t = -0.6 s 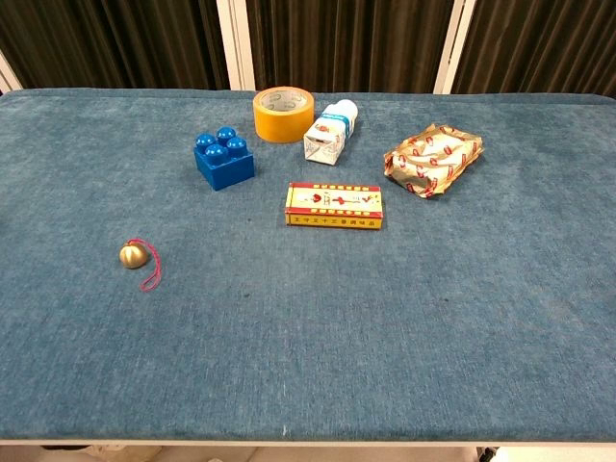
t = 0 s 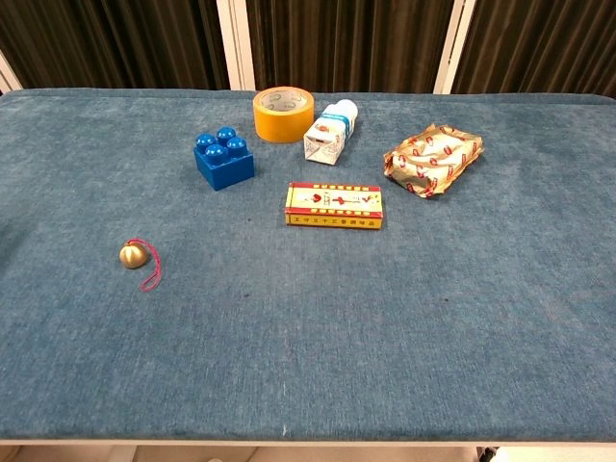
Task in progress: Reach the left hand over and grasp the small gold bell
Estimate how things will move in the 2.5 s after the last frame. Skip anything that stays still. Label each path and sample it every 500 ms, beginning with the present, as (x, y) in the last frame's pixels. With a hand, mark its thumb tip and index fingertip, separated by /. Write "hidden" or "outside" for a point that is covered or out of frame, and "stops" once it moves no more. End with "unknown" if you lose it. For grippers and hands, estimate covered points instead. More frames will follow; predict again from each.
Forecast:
small gold bell with red string: (134, 255) (134, 255) (134, 255) (134, 256) (132, 260) (129, 267)
left robot hand: outside outside (74, 279)/(113, 218) (99, 278)/(127, 236) (115, 279)/(132, 246) (122, 277)/(129, 254)

